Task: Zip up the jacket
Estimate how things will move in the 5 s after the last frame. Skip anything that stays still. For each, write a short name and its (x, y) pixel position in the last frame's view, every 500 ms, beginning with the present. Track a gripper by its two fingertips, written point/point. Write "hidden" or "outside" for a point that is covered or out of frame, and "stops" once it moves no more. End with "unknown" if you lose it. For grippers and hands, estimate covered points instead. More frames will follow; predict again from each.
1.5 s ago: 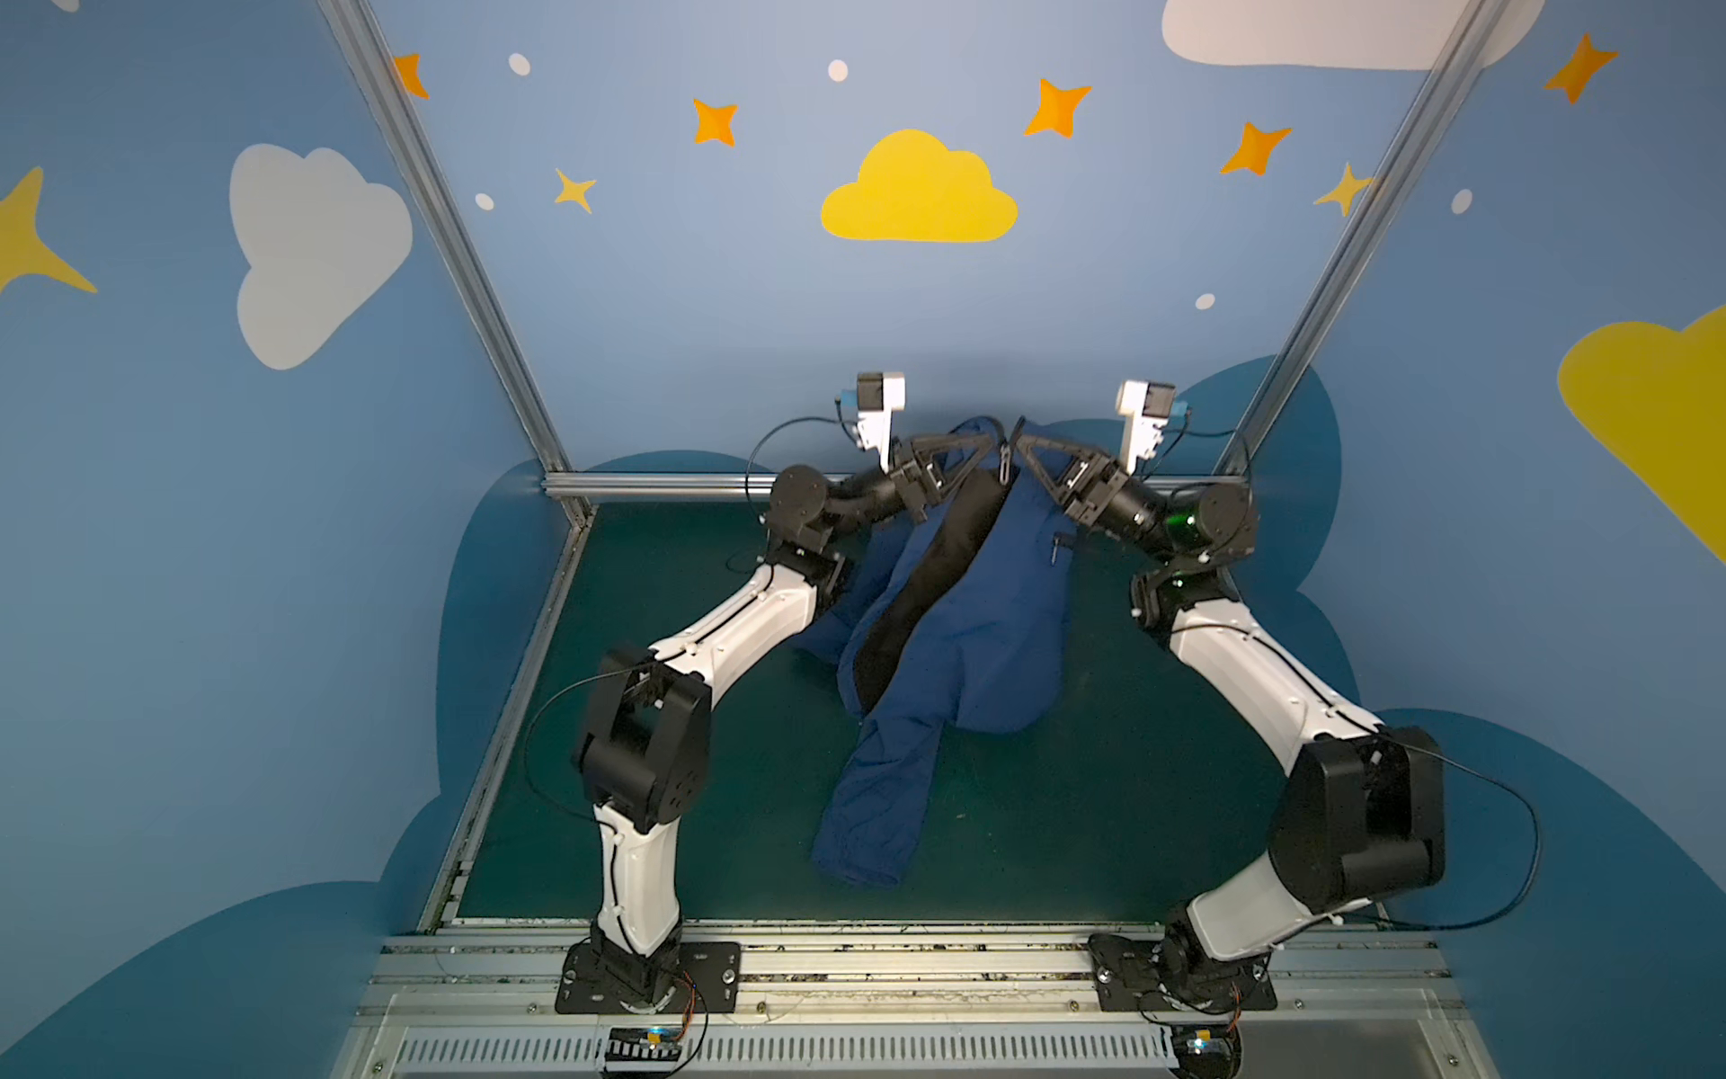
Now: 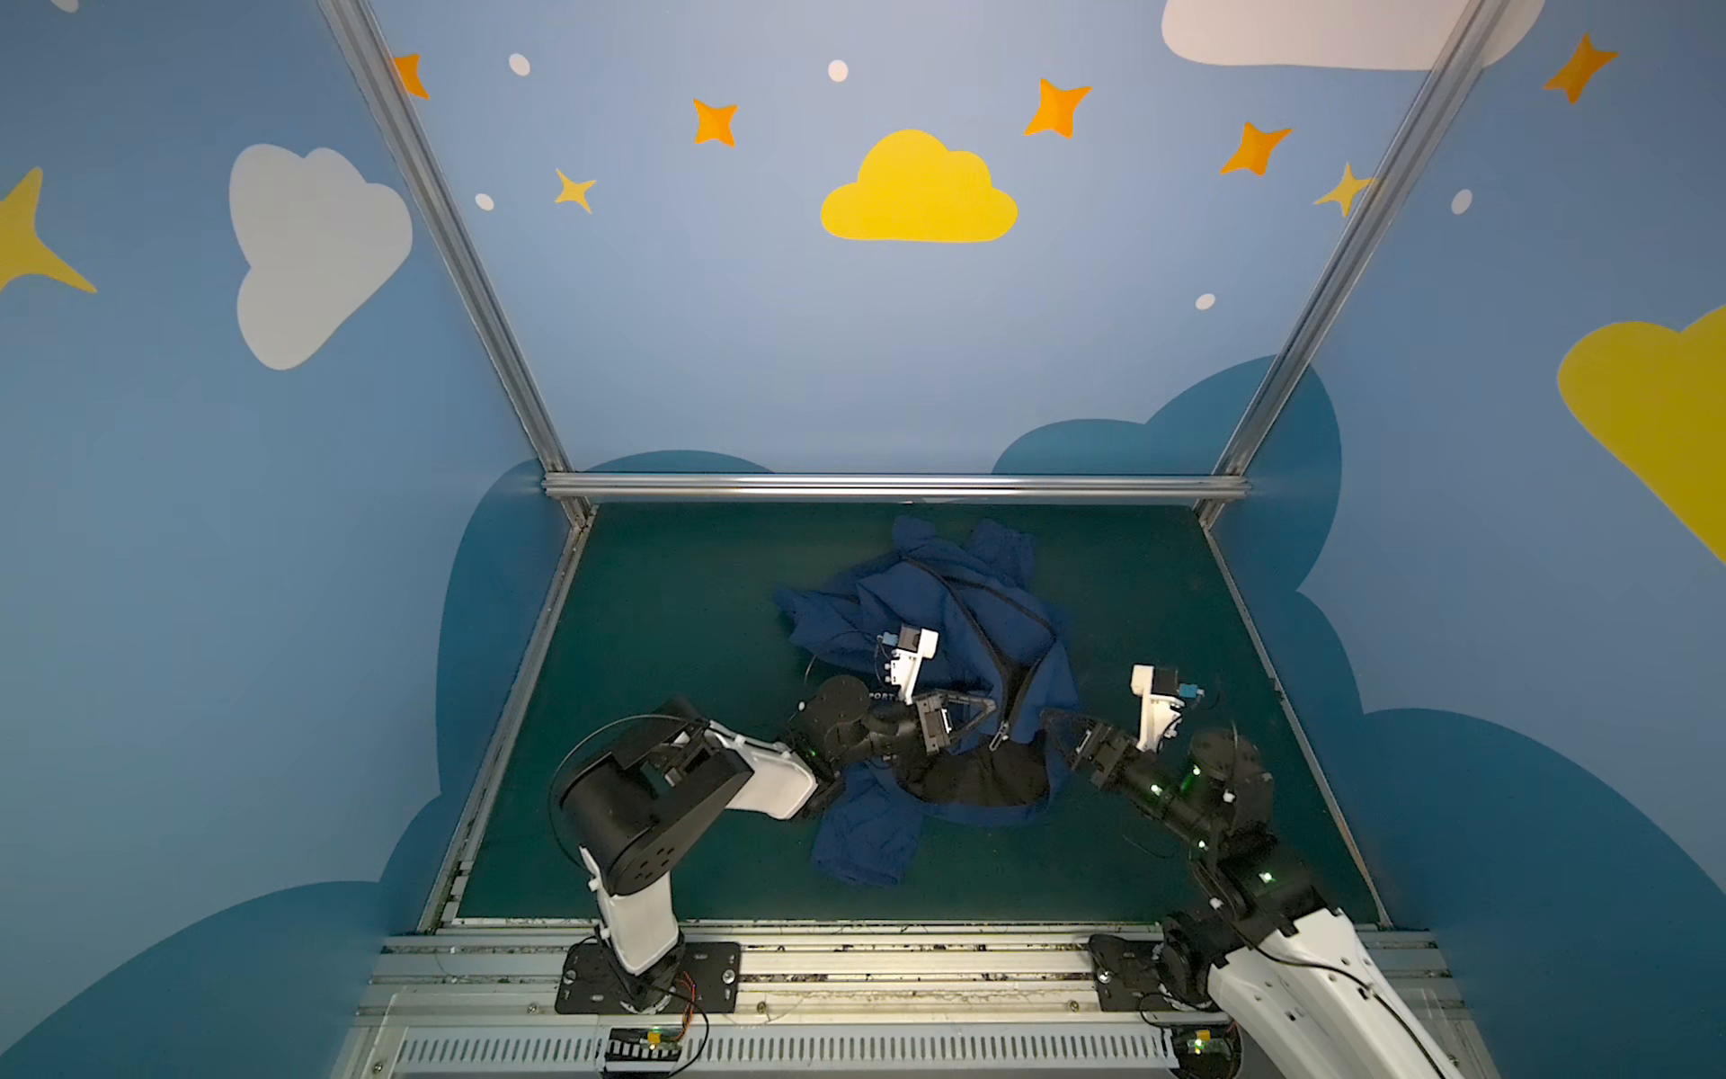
left gripper: (990, 701)/(990, 709) (989, 702)/(989, 711) (988, 704)/(988, 712) (987, 704)/(987, 712) (986, 703)/(986, 711) (985, 702)/(985, 710) (968, 688)/(968, 696) (926, 670)/(926, 678) (899, 674)/(899, 682) (900, 668)/(900, 676) (893, 661)/(893, 669)
right gripper: (1046, 718)/(1046, 736) (1026, 728)/(1019, 748) (1006, 738)/(992, 759) (999, 735)/(984, 755) (1001, 725)/(989, 740) (1003, 714)/(993, 726) (982, 700)/(974, 712) (922, 678)/(914, 694) (877, 632)/(875, 647) (834, 579)/(842, 591) (896, 668)/(897, 684)

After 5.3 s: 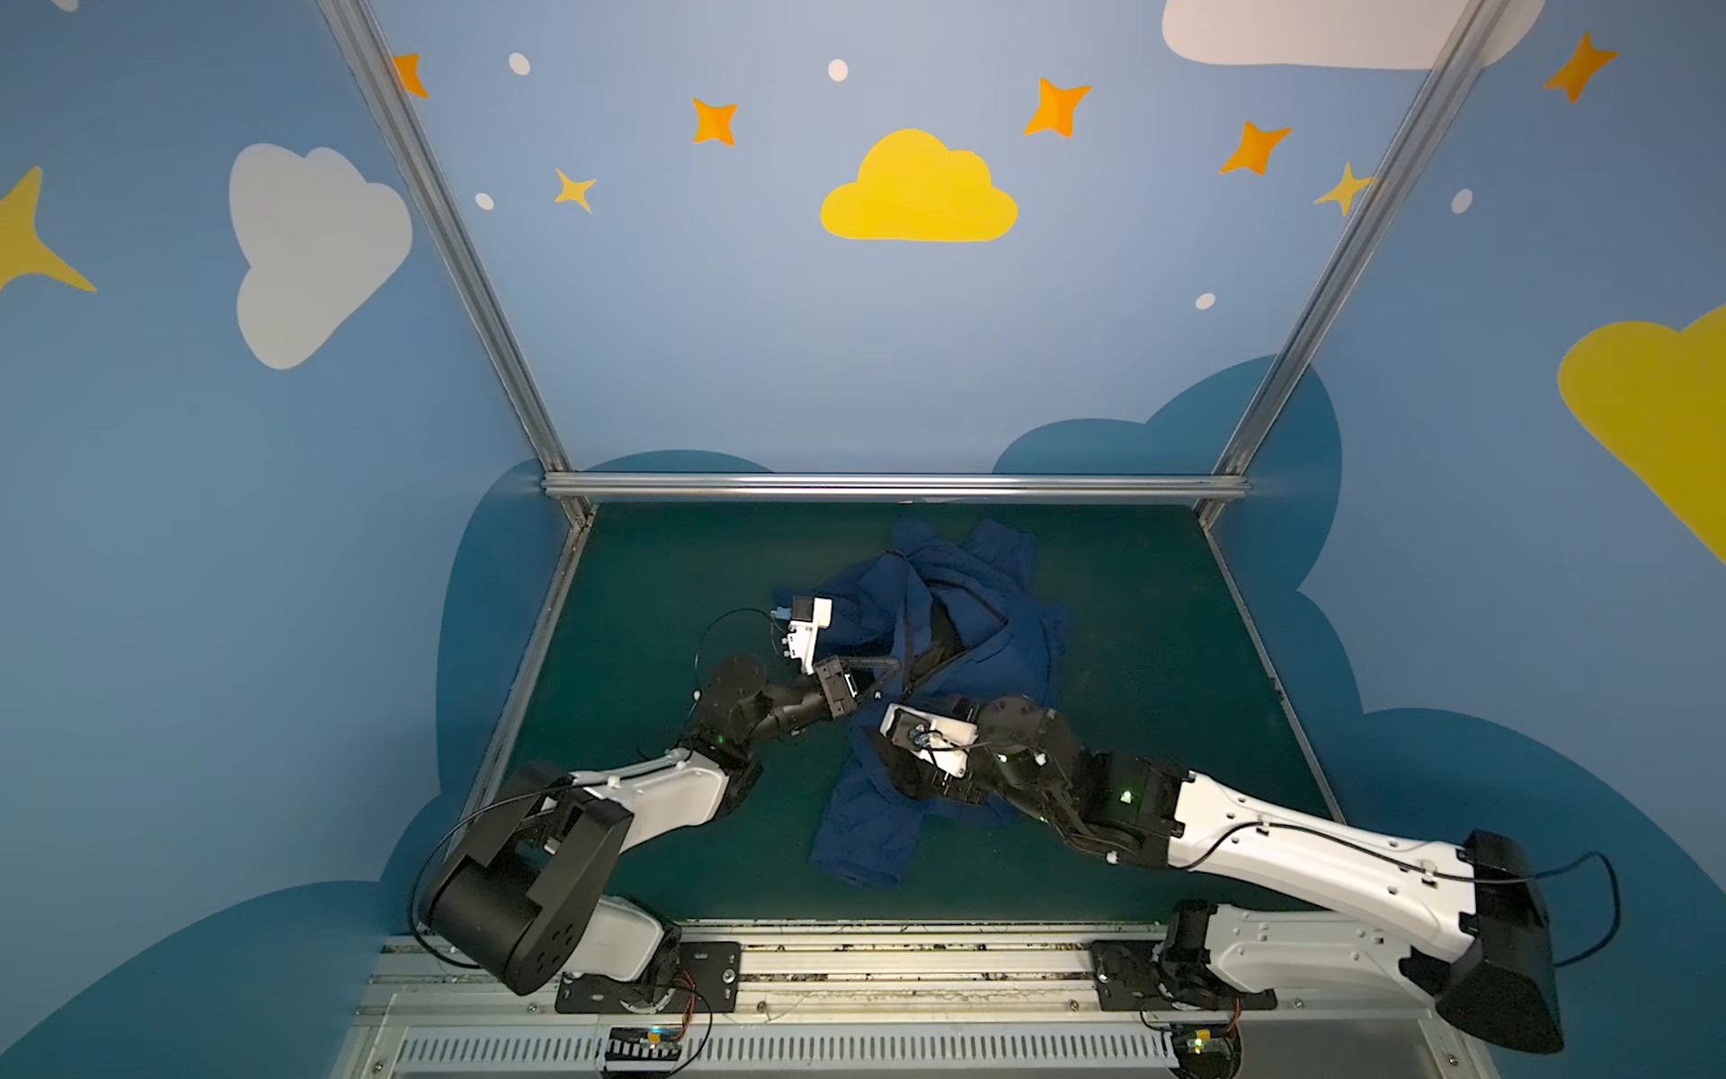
right gripper: (909, 709)/(901, 731) (905, 691)/(891, 707) (901, 681)/(887, 692) (901, 676)/(889, 685) (901, 677)/(892, 685) (901, 680)/(893, 688) (882, 720)/(878, 730) (910, 723)/(914, 732) (921, 725)/(927, 733) stops

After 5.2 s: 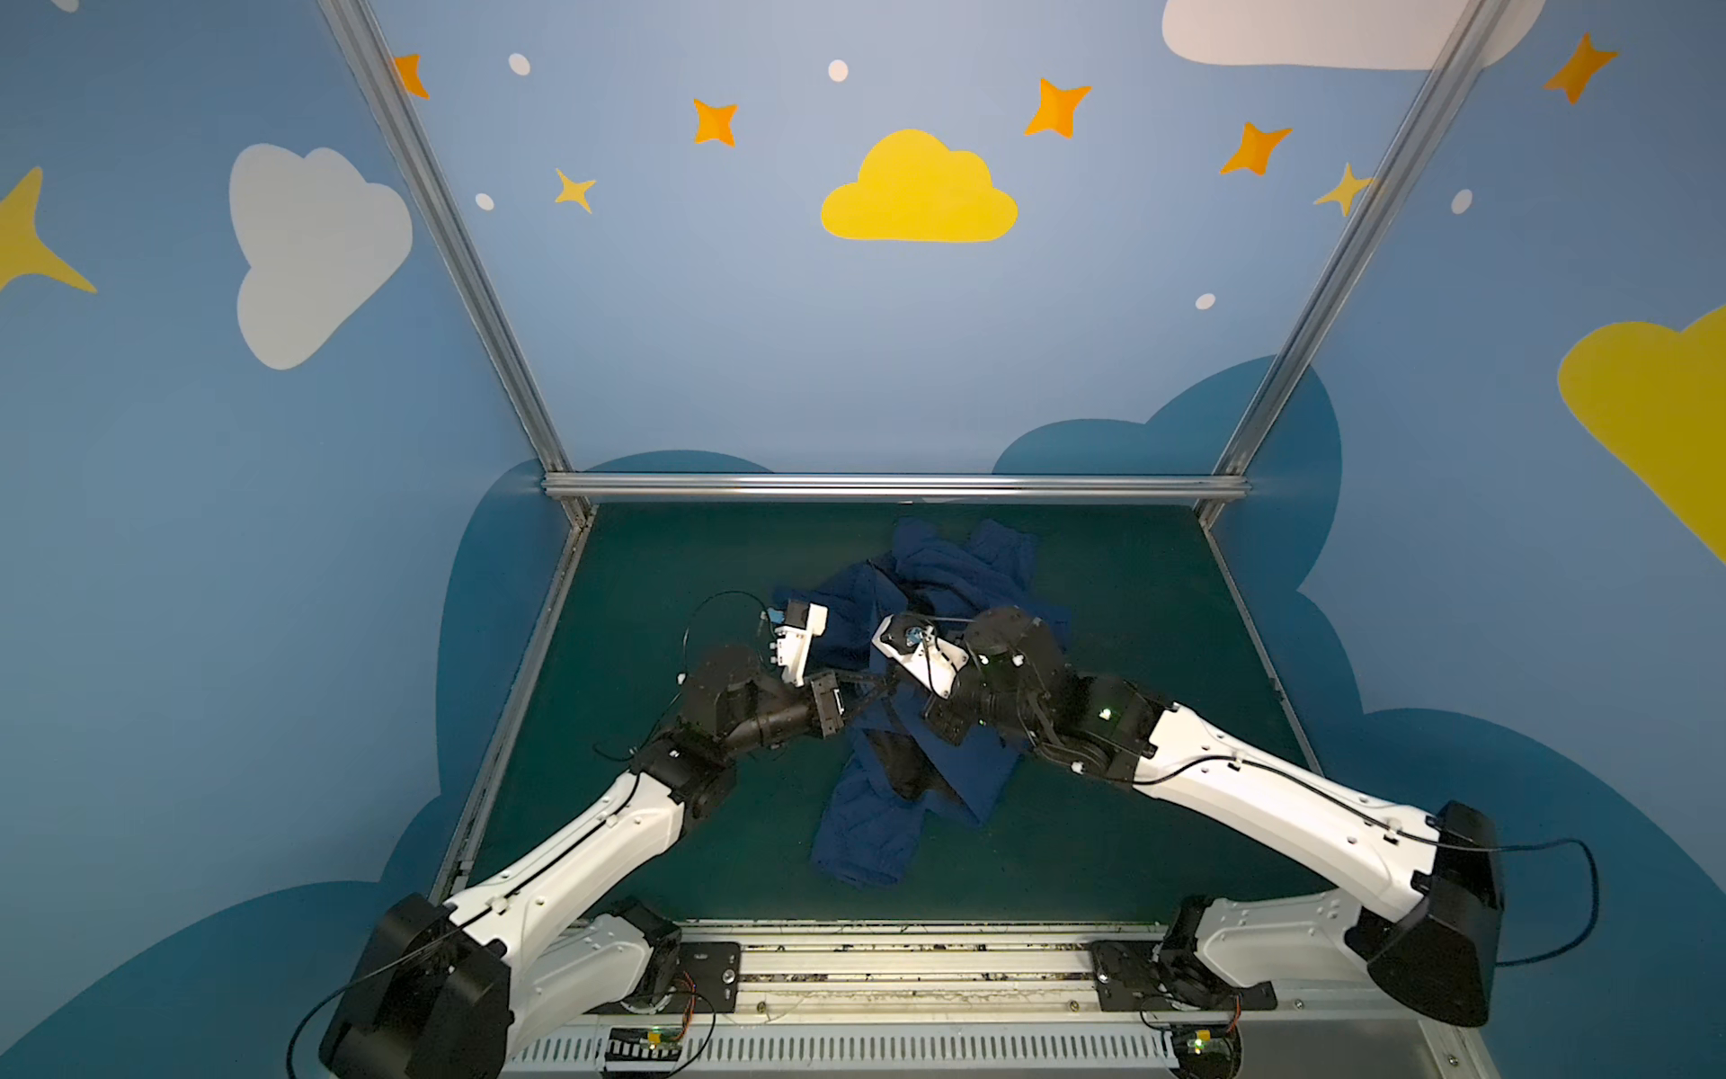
left gripper: (885, 682)/(885, 691) (879, 704)/(879, 712) (876, 704)/(876, 712) (874, 701)/(874, 709) (874, 699)/(874, 707) (875, 680)/(875, 689) (872, 662)/(872, 670) (851, 713)/(851, 721) (853, 730)/(853, 738) stops
right gripper: (922, 715)/(928, 723) (920, 696)/(925, 704) (895, 700)/(898, 711) (894, 719)/(897, 729) (897, 722)/(903, 730) (892, 690)/(897, 698) (881, 657)/(883, 665) (862, 708)/(865, 716) stops

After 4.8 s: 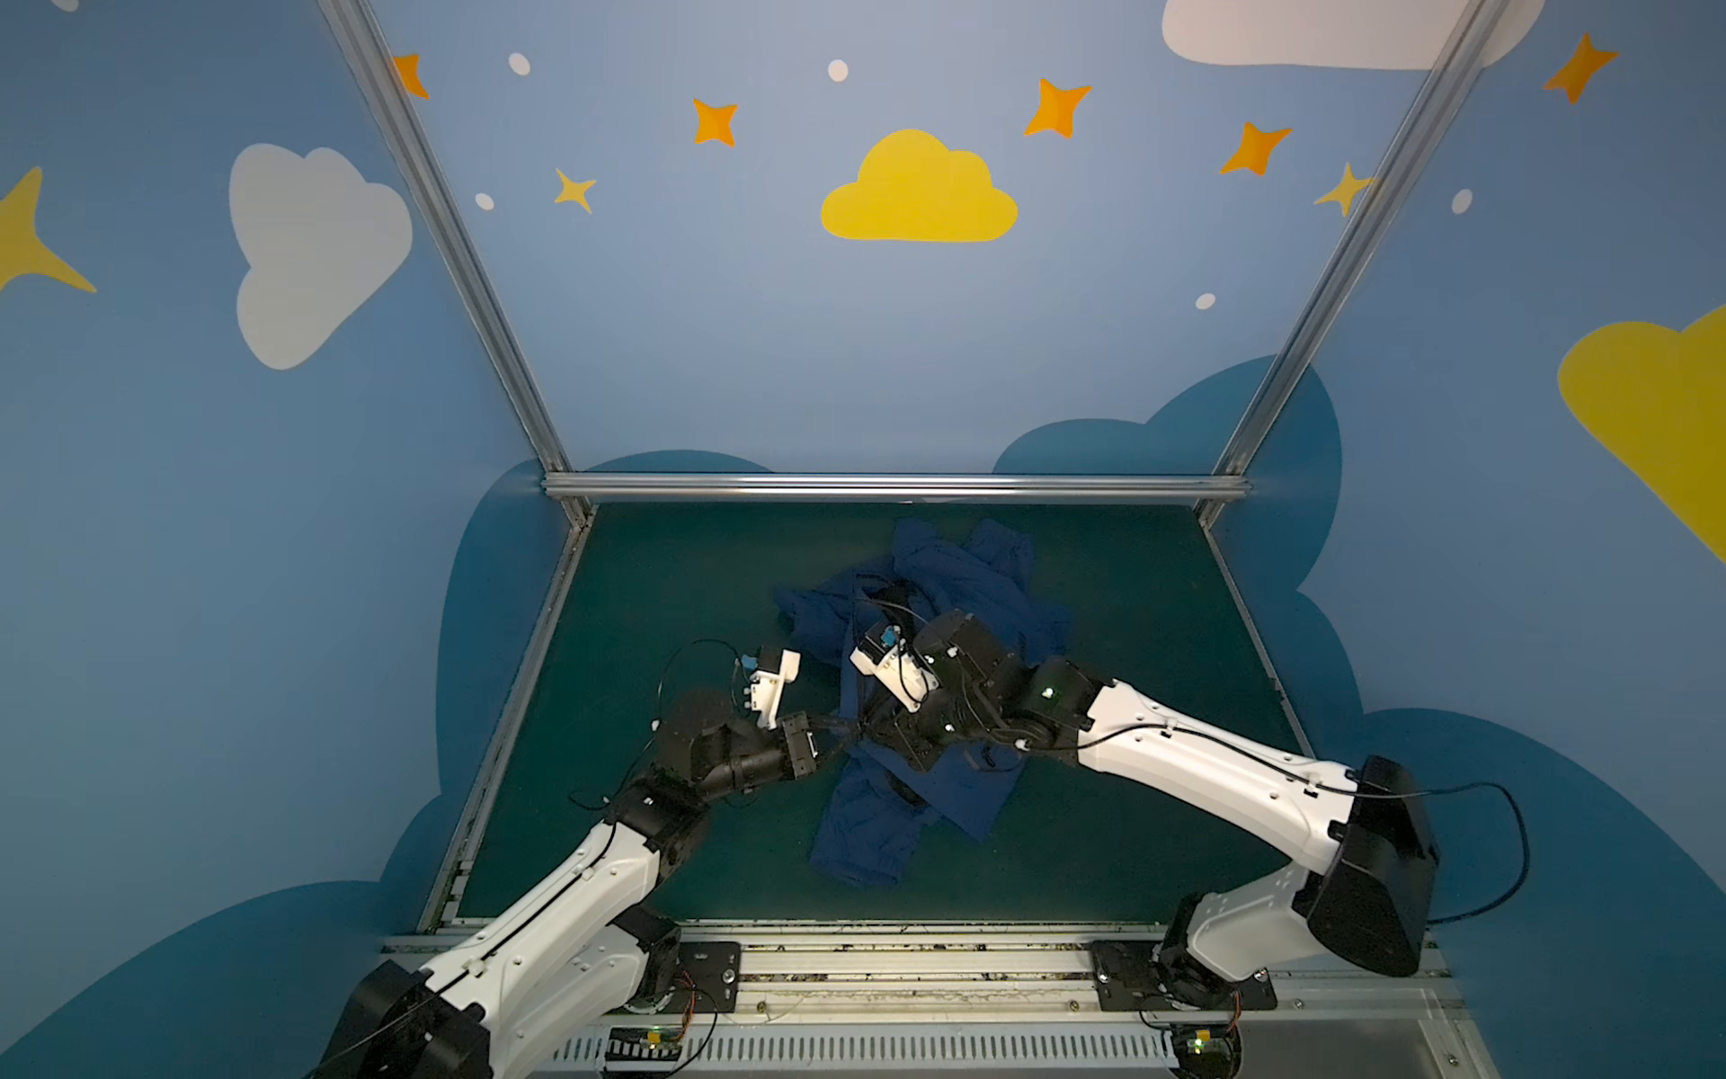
navy blue jacket: (928, 685) (928, 685) (928, 685) (928, 685) (928, 683) (928, 682) (928, 682) (921, 685) (898, 603) (903, 627) (912, 663)
left gripper: (858, 728)/(858, 736) (858, 728)/(858, 736) (855, 726)/(855, 734) (855, 726)/(855, 734) (861, 712)/(861, 720) (871, 699)/(871, 707) (871, 703)/(871, 711) (812, 661)/(812, 670) (734, 477)/(734, 486) (711, 588)/(711, 597) (708, 710)/(708, 718)
right gripper: (866, 720)/(868, 728) (868, 720)/(871, 728) (866, 720)/(868, 728) (863, 718)/(866, 726) (871, 702)/(873, 710) (884, 687)/(887, 695) (902, 664)/(905, 672) (977, 591)/(980, 599) (1045, 499)/(1045, 507) (1082, 633)/(1082, 641) (1107, 750)/(1107, 758)

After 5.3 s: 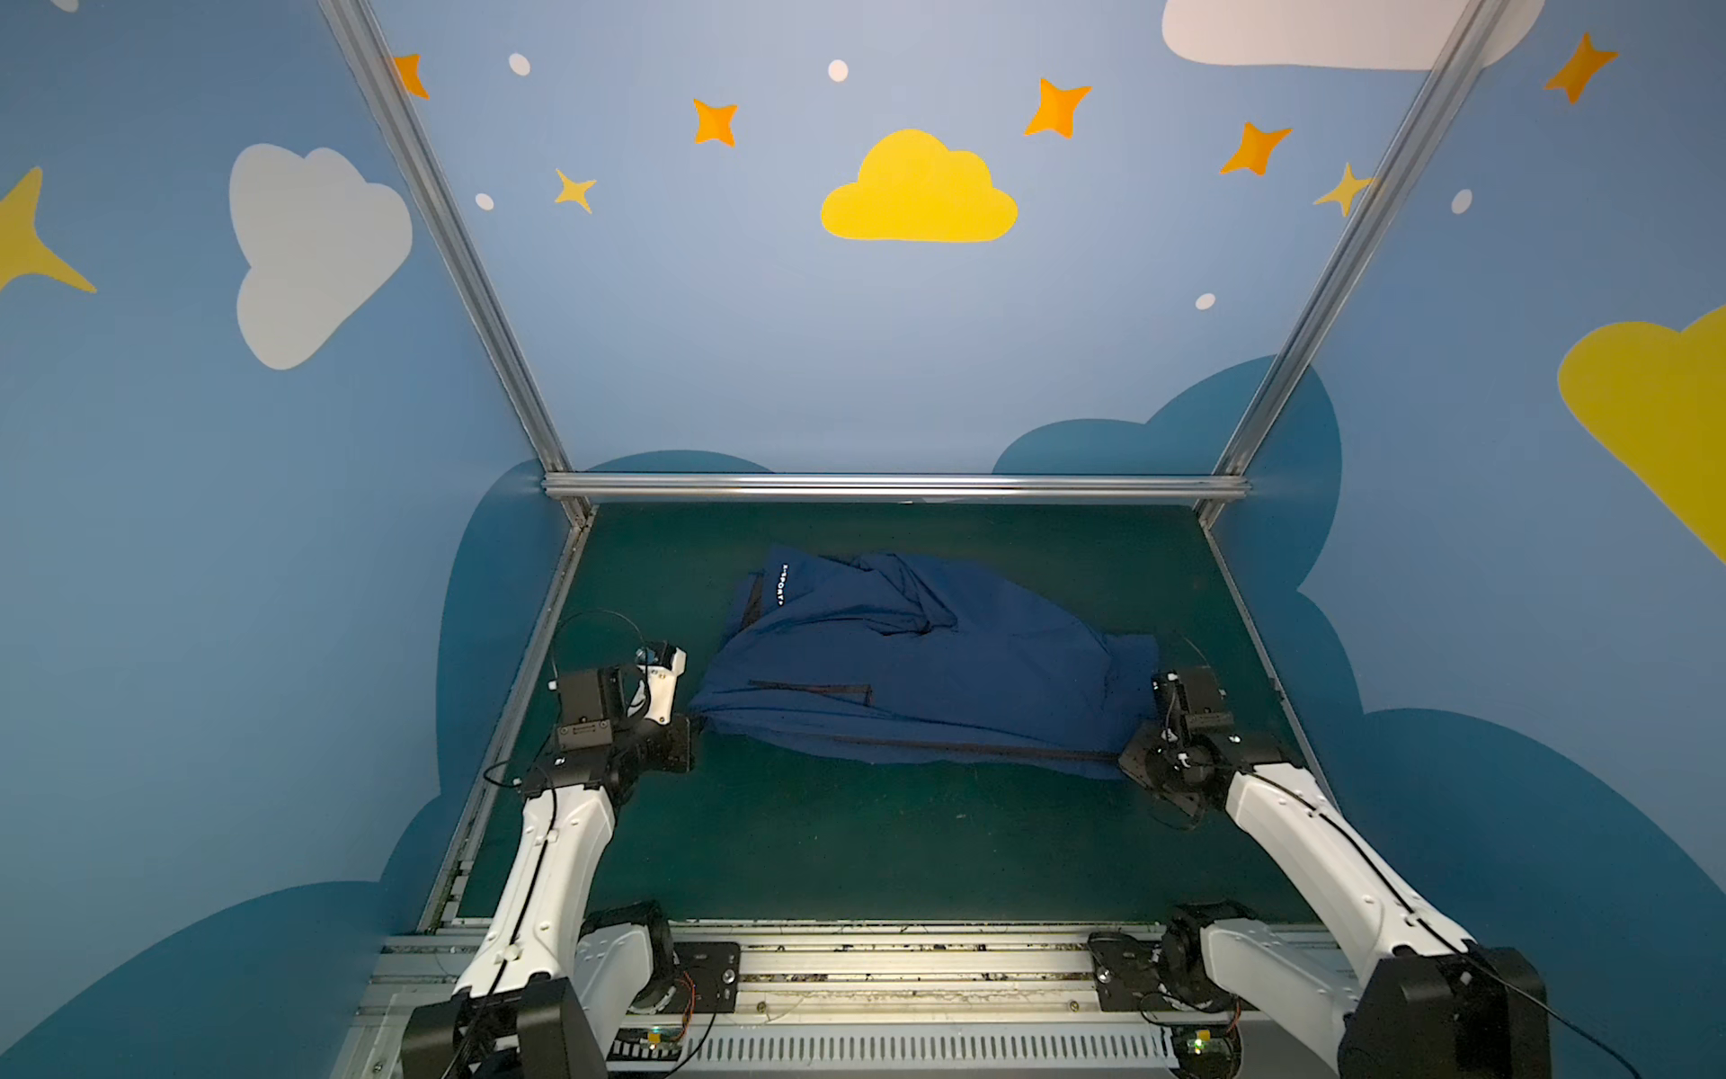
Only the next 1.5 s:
left gripper: (709, 720)/(709, 728) (680, 691)/(693, 731) (742, 677)/(747, 718) (725, 677)/(729, 711)
right gripper: (1119, 755)/(1119, 763) (1149, 739)/(1160, 755) (1117, 677)/(1103, 715) (1098, 669)/(1091, 705)

